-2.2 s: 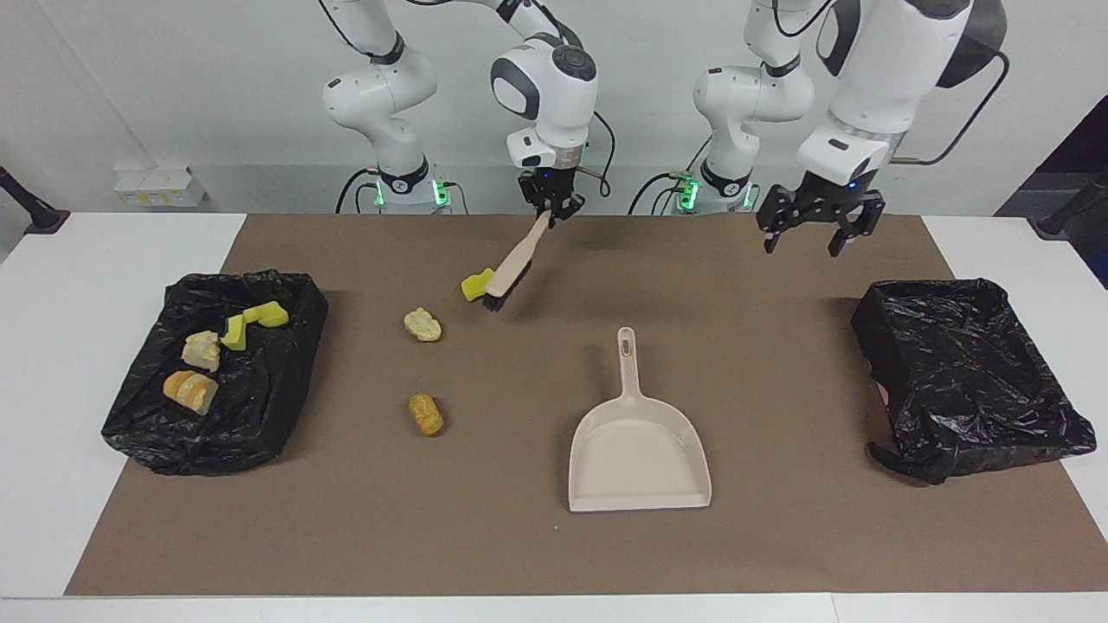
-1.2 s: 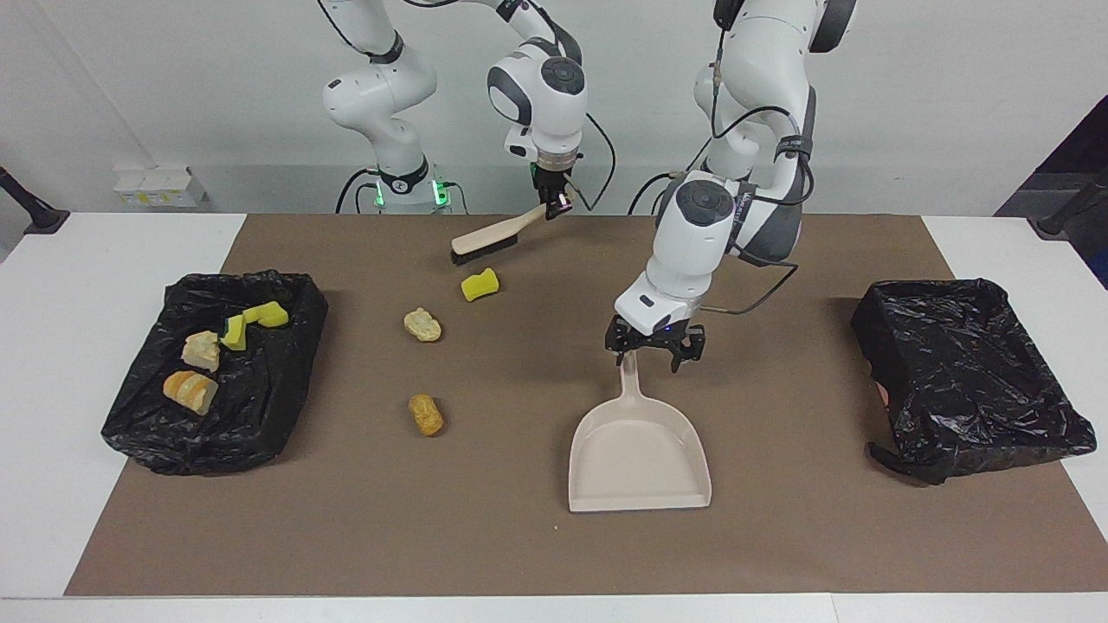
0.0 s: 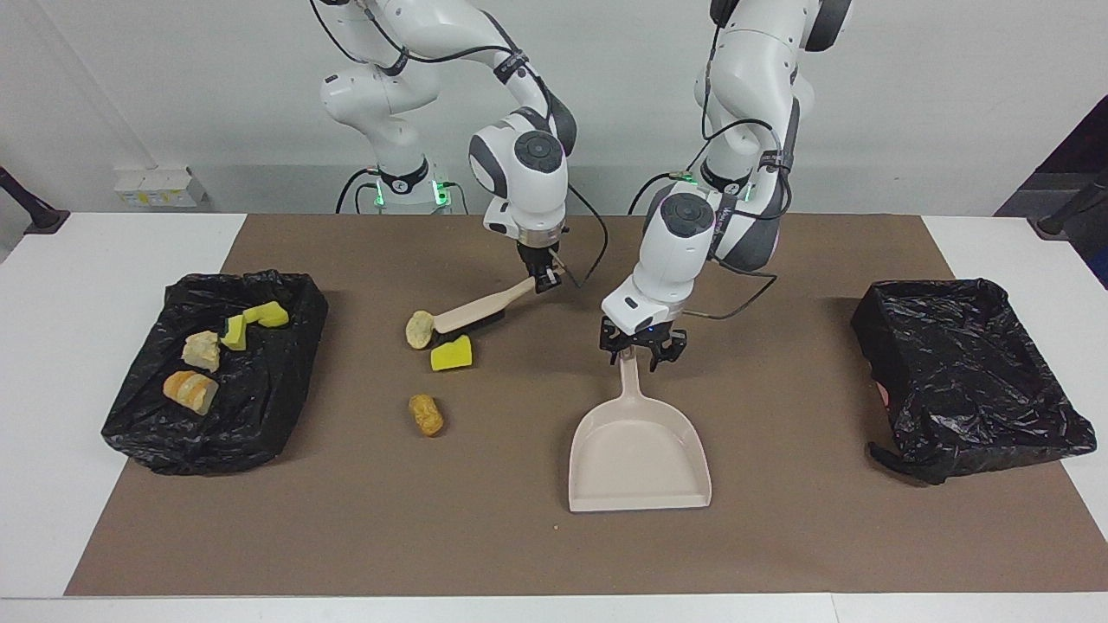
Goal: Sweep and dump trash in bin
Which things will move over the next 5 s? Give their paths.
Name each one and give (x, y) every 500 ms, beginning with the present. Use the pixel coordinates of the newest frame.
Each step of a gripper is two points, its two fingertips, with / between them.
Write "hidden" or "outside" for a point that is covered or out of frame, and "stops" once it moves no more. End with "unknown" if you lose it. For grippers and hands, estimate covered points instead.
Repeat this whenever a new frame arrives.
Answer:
beige hand brush: (481, 308) (463, 302) (435, 298) (407, 293) (411, 297) (440, 309) (474, 323) (514, 324) (566, 303) (539, 315) (477, 342)
beige dustpan: (637, 443) (630, 445) (635, 425) (623, 374) (617, 358) (614, 355) (611, 354) (610, 354) (611, 357) (615, 365) (620, 375)
yellow sponge piece: (452, 353) (450, 350) (450, 350) (450, 350) (450, 350) (476, 356) (509, 364) (548, 369) (598, 371) (618, 379) (625, 389)
pale bread piece: (419, 329) (419, 329) (419, 329) (421, 329) (422, 329) (451, 338) (489, 349) (533, 356) (589, 354) (609, 359) (613, 367)
robot's left gripper: (614, 363)/(650, 369) (637, 369)/(654, 374) (702, 352)/(716, 363) (697, 328)/(706, 342) (687, 316)/(695, 329) (683, 315)/(690, 328) (677, 314)/(685, 326) (678, 314)/(686, 326) (680, 315)/(688, 327) (682, 319)/(692, 331) (685, 323)/(696, 335)
robot's right gripper: (535, 281)/(540, 290) (510, 258)/(519, 266) (464, 249)/(475, 256) (435, 242)/(445, 249) (433, 238)/(444, 242) (438, 249)/(450, 252) (463, 269)/(475, 271) (527, 265)/(538, 266) (565, 242)/(578, 241) (557, 253)/(569, 252) (480, 280)/(494, 280)

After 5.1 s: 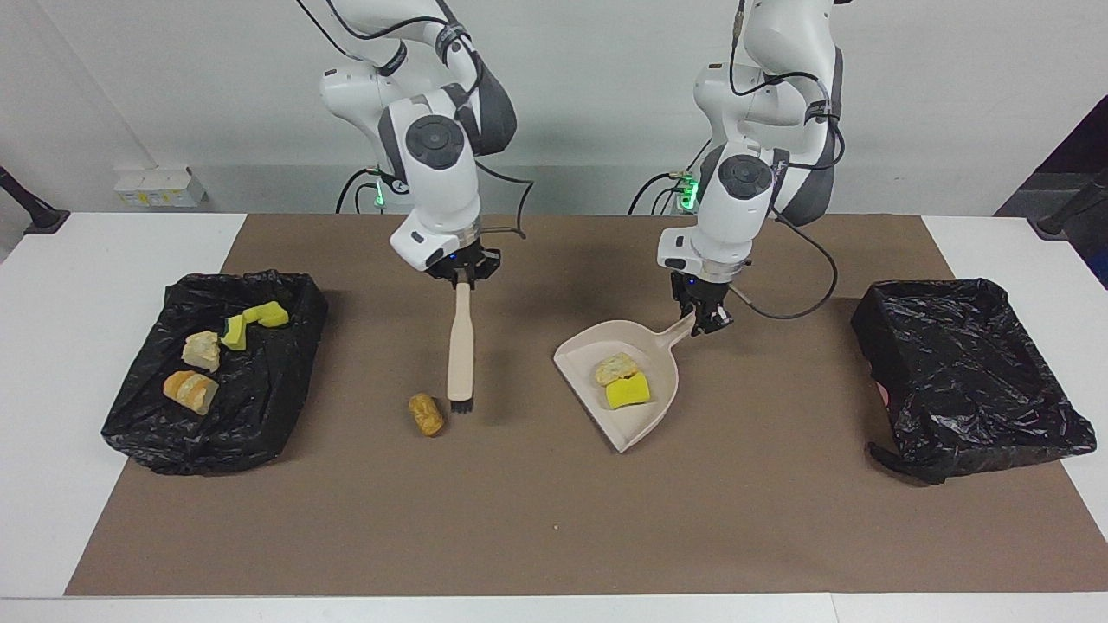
beige hand brush: (460, 350) (382, 373) (401, 397) (481, 381) (543, 353) (589, 325) (590, 319) (573, 289) (596, 261) (594, 265) (596, 272)
beige dustpan: (621, 377) (621, 377) (631, 380) (630, 381) (630, 382) (631, 383) (657, 392) (726, 409) (831, 388) (936, 345) (1015, 311)
yellow sponge piece: (627, 391) (627, 391) (639, 394) (639, 395) (640, 396) (641, 396) (666, 405) (742, 423) (850, 401) (955, 358) (1034, 324)
pale bread piece: (615, 369) (615, 369) (624, 372) (625, 374) (625, 374) (627, 374) (648, 385) (715, 406) (815, 388) (920, 343) (996, 312)
golden brown nugget: (424, 414) (424, 414) (429, 414) (504, 395) (563, 375) (610, 353) (632, 361) (686, 385) (777, 369) (879, 324) (960, 294)
robot's left gripper: (685, 323)/(695, 334) (685, 323)/(695, 334) (693, 325)/(704, 336) (690, 324)/(702, 335) (688, 323)/(700, 334) (687, 323)/(699, 333) (701, 327)/(714, 336) (748, 332)/(765, 339) (832, 303)/(851, 308) (945, 258)/(965, 265) (1057, 225)/(1078, 232)
robot's right gripper: (454, 287)/(468, 287) (377, 310)/(391, 309) (388, 338)/(402, 336) (467, 322)/(480, 320) (526, 296)/(538, 293) (563, 273)/(575, 269) (565, 265)/(577, 261) (564, 233)/(577, 231) (582, 211)/(594, 210) (580, 222)/(592, 221) (583, 229)/(594, 228)

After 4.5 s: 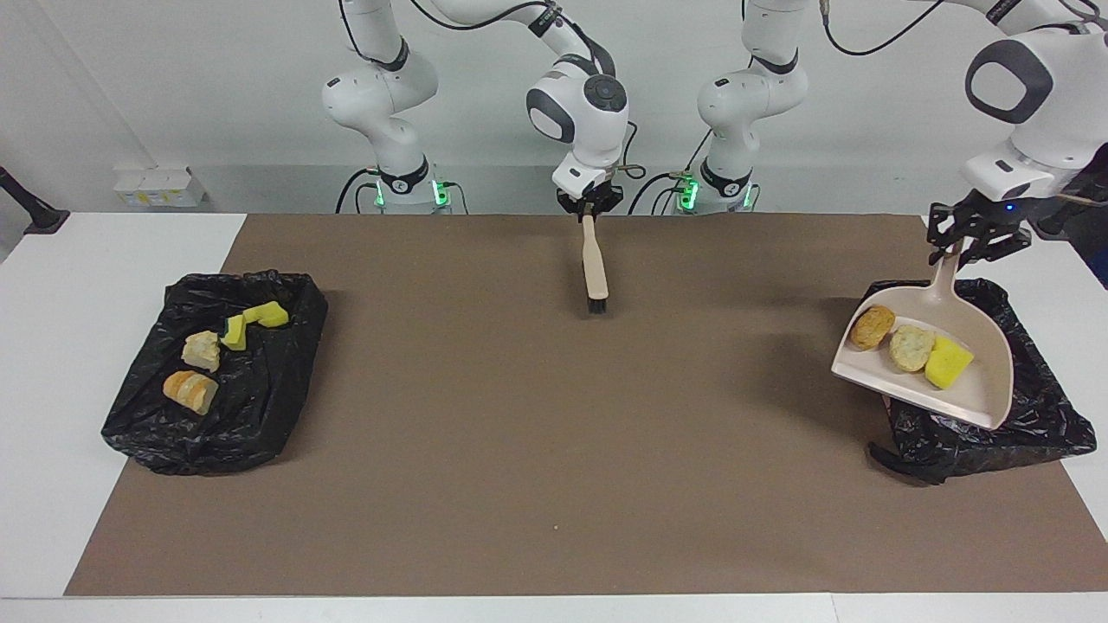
beige dustpan: (928, 348) (1010, 313) (1032, 313) (1047, 319) (1057, 321) (1047, 332) (975, 379) (872, 421) (718, 429) (611, 413) (596, 415)
yellow sponge piece: (947, 362) (1029, 326) (1043, 327) (1033, 338) (1007, 357) (1009, 370) hidden (1014, 379) stops
pale bread piece: (912, 346) (991, 313) (968, 329) (919, 351) (919, 351) (919, 351) hidden (919, 351) stops
golden brown nugget: (871, 327) (954, 296) (957, 306) (943, 322) (945, 327) (945, 327) hidden (945, 327) stops
robot's left gripper: (935, 261)/(955, 268) (1049, 226)/(1070, 234) (1089, 229)/outside outside outside outside (1032, 277)/(1058, 286) (870, 322)/(893, 325) (703, 335)/(722, 337) (592, 329)/(608, 331) (593, 337)/(609, 339)
robot's right gripper: (581, 221)/(592, 220) (583, 228)/(594, 228) (583, 233)/(597, 232) (582, 236)/(621, 235) (533, 245)/(580, 247) (480, 240)/(532, 243) (380, 242)/(438, 242) (308, 234)/(372, 238) (278, 226)/(343, 232) (272, 219)/(337, 225) (286, 219)/(349, 223)

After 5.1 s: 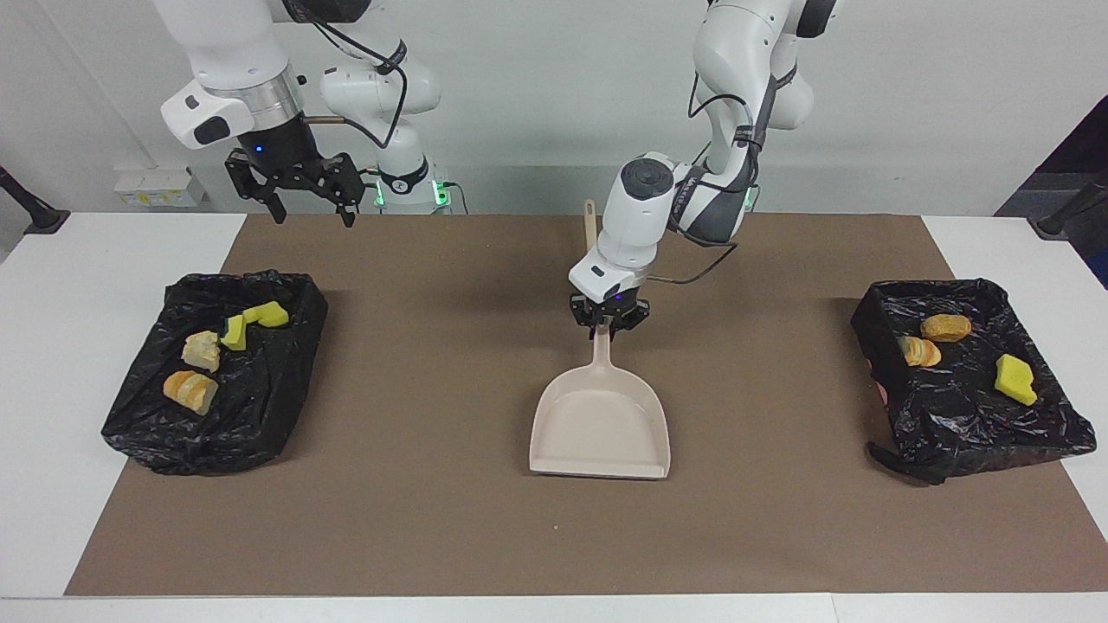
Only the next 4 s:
robot's left gripper: (592, 338)/(608, 340) (589, 343)/(605, 344) (590, 328)/(638, 330) (672, 296)/(724, 297) (764, 280)/(817, 283) (829, 242)/(884, 246) (843, 209)/(902, 212) (846, 196)/(906, 199) (847, 196)/(908, 200)

